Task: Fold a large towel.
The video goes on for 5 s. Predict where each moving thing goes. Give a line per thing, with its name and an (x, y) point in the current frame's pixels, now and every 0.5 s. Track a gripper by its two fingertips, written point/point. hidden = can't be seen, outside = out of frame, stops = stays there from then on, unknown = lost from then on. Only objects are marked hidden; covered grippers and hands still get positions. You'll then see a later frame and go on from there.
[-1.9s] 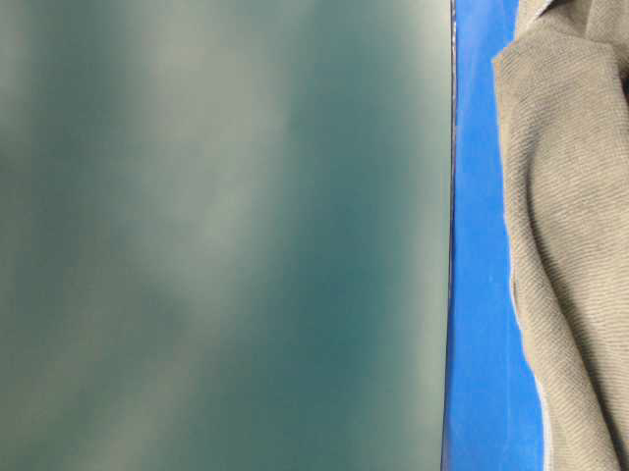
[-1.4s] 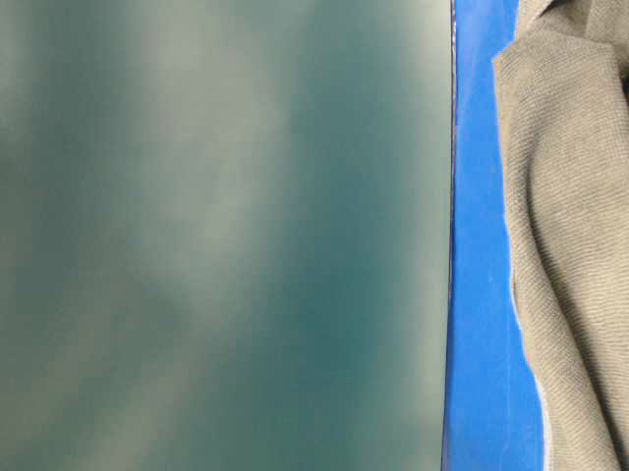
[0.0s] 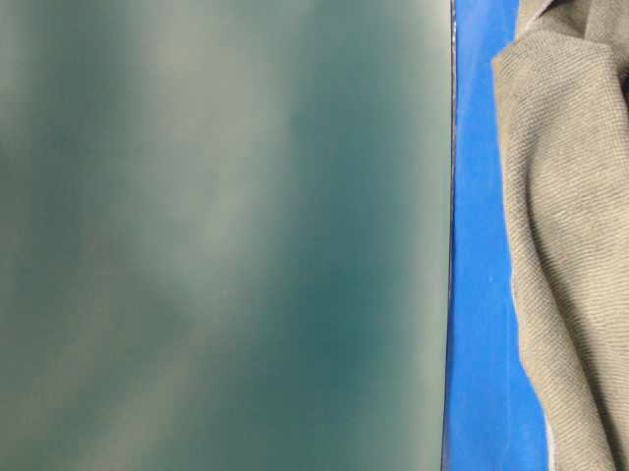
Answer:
large grey-beige towel: (575, 228) (508, 231) (441, 235) (355, 218) (265, 196) (245, 233) (286, 235) (316, 235) (398, 231) (424, 231) (488, 231)
left gripper: outside outside outside outside (10, 428)/(13, 432) outside outside outside (174, 468)/(178, 469) (224, 429)/(227, 434) outside

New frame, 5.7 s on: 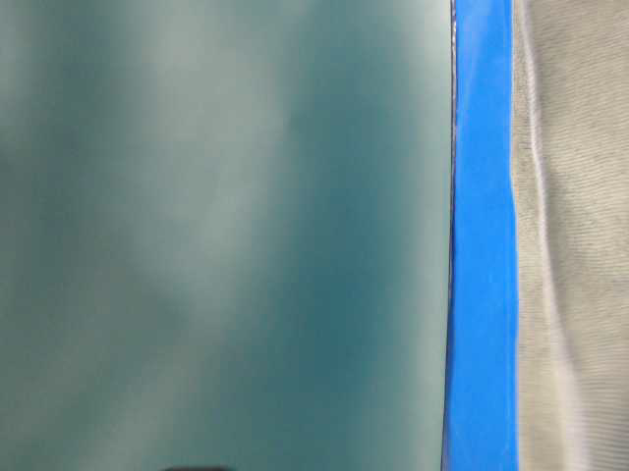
large grey-beige towel: (575, 231) (582, 234) (582, 234) (582, 234) (582, 233) (574, 232) (531, 233) (488, 234) (445, 240) (415, 175) (388, 94)
left gripper: outside outside outside outside (533, 443)/(539, 453) (577, 450)/(582, 458) outside outside outside outside outside

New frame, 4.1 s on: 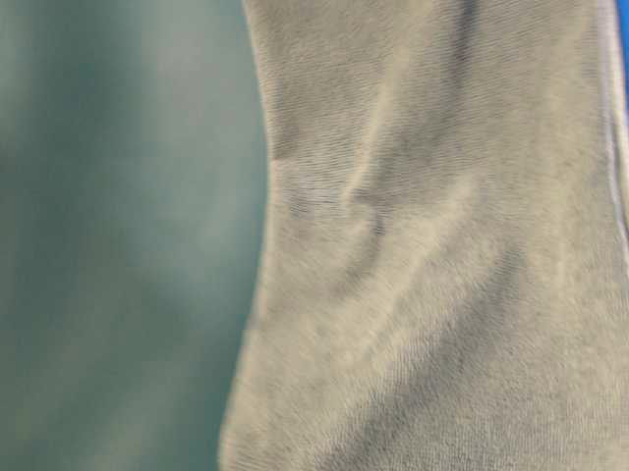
large grey-beige towel: (437, 243) (411, 162) (384, 82) (432, 104) (483, 130) (534, 156) (544, 175) (552, 193) (555, 201) (555, 201) (555, 196)
left gripper: outside outside outside outside outside (621, 216)/(627, 231) outside outside outside (285, 359)/(306, 360) (437, 271)/(443, 276)
right gripper: outside outside (198, 147)/(202, 142) (246, 182)/(251, 177) (295, 218)/(301, 212) (345, 254)/(351, 248) (321, 231)/(326, 226) (293, 206)/(299, 201) (237, 123)/(243, 118) (311, 77)/(315, 73) (445, 106)/(449, 101)

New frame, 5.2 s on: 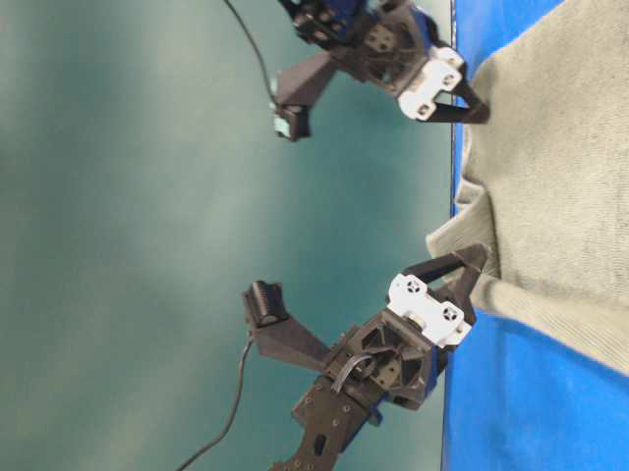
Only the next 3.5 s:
large grey-beige towel: (555, 191) (552, 201) (521, 191) (500, 179) (525, 177) (589, 189) (601, 191) (602, 191)
left gripper: (480, 248)/(485, 253) (467, 279)/(472, 284) (379, 269)/(384, 274) (356, 282)/(362, 286) (480, 334)/(490, 343) outside outside outside
right gripper: (485, 120)/(487, 115) (476, 129)/(479, 124) (411, 105)/(415, 99) (373, 76)/(378, 71) outside outside outside outside

